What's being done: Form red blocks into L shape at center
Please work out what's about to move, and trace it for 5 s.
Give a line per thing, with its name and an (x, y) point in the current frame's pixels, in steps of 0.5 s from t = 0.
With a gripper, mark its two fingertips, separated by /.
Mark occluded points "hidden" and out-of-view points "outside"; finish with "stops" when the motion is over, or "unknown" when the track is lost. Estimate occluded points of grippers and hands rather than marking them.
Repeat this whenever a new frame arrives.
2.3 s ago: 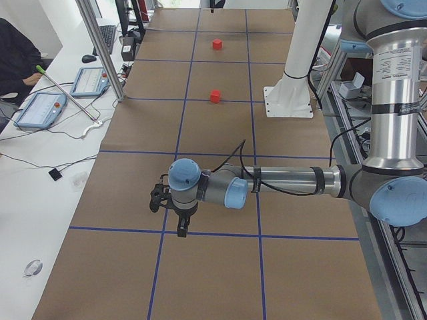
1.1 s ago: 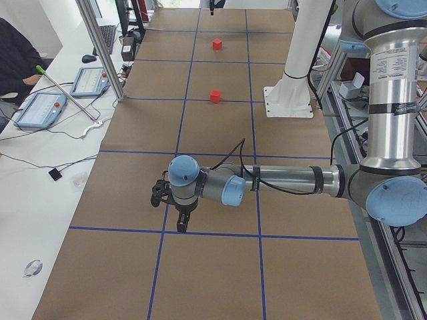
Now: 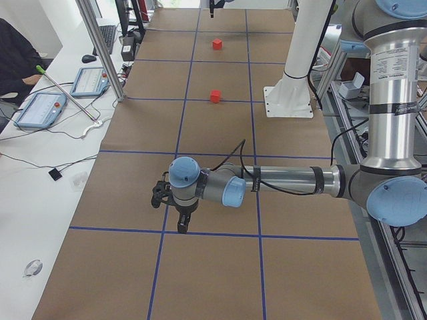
red block: (217, 45) (217, 45) (217, 45) (217, 45) (217, 45) (217, 45) (217, 45) (217, 45) (218, 47) (218, 53) (218, 59)
robot's right gripper: (213, 20)/(214, 15) (213, 24)/(214, 19) (210, 35)/(214, 31) (212, 44)/(218, 40) (215, 44)/(222, 39) (217, 46)/(224, 42) (217, 48)/(224, 43) (216, 49)/(223, 44) (216, 50)/(220, 47) (213, 50)/(216, 47) (216, 61)/(219, 58)

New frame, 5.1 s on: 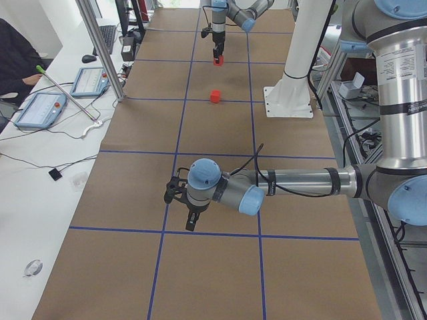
red block: (218, 61) (225, 76) (231, 90) (227, 92) (224, 94) stops
robot's right gripper: (218, 66)/(221, 62) (229, 83)/(230, 79) (232, 96)/(233, 91) (229, 99)/(229, 93) (225, 100)/(226, 95) stops

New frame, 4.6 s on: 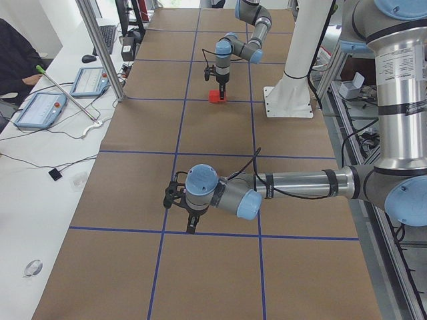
robot's left gripper: (192, 227)/(198, 205) (192, 227)/(198, 205) (192, 227)/(198, 205) (192, 227)/(198, 205) (192, 227)/(198, 205) (192, 227)/(198, 204) (192, 227)/(198, 204) (192, 227)/(198, 204) (192, 227)/(197, 204) (187, 218)/(192, 195) (192, 195)/(190, 174)
robot's right gripper: (223, 102)/(223, 96) (223, 102)/(223, 96) (223, 102)/(223, 96) (223, 102)/(223, 97) (223, 103)/(223, 97) (223, 102)/(223, 97) (222, 102)/(223, 97) (222, 103)/(222, 96) (222, 103)/(222, 94) (221, 101)/(221, 91) (217, 90)/(218, 82)

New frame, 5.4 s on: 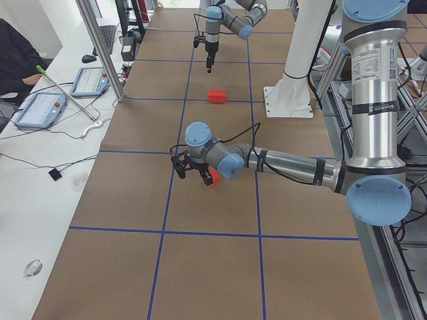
red block: (213, 177) (212, 178) (211, 178) (211, 178) (211, 178) (210, 177) (209, 176) (208, 154) (206, 128) (205, 101) (205, 99)
robot's left gripper: (206, 183)/(197, 166) (216, 179)/(206, 164) (218, 184)/(209, 170) (216, 184)/(207, 170) (215, 184)/(206, 171) (216, 185)/(208, 172) (214, 183)/(208, 174) (206, 153)/(201, 146) (212, 112)/(205, 108) (211, 100)/(203, 98) (209, 103)/(201, 102)
robot's right gripper: (211, 76)/(213, 68) (209, 70)/(212, 63) (209, 70)/(212, 63) (209, 70)/(212, 63) (209, 70)/(212, 62) (209, 70)/(212, 62) (209, 70)/(212, 62) (207, 67)/(210, 60) (204, 62)/(207, 54) (203, 57)/(207, 49) (203, 55)/(207, 47)

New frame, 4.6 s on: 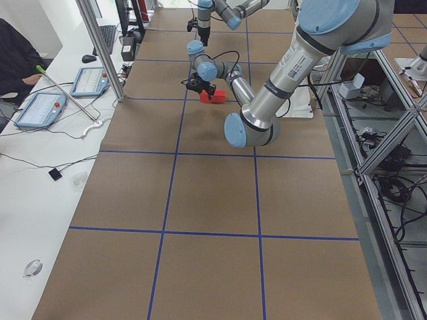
red block: (205, 97) (205, 100) (205, 102) (209, 102) (212, 102) stops
robot's left gripper: (210, 100)/(202, 98) (209, 103)/(200, 102) (210, 104)/(202, 103) (214, 103)/(205, 103) (216, 104)/(207, 104) stops

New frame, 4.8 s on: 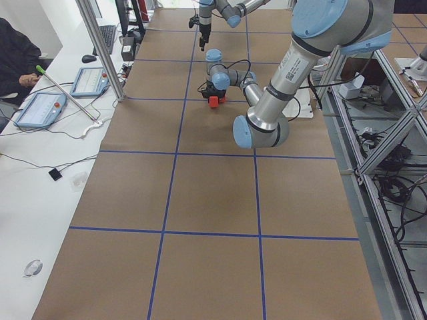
robot's left gripper: (218, 103)/(210, 103) (218, 103)/(210, 103) (218, 103)/(209, 103) (218, 103)/(209, 103) (218, 103)/(209, 102) (218, 103)/(209, 102) (220, 102)/(207, 102) (221, 100)/(206, 100) (221, 98)/(207, 98) (227, 96)/(212, 94) (231, 106)/(217, 99)
robot's right gripper: (204, 53)/(208, 46) (204, 53)/(208, 46) (204, 53)/(208, 46) (204, 53)/(208, 46) (204, 53)/(208, 46) (204, 53)/(208, 46) (204, 53)/(208, 46) (204, 53)/(208, 46) (204, 53)/(208, 46) (204, 53)/(208, 45) (201, 44)/(206, 37)

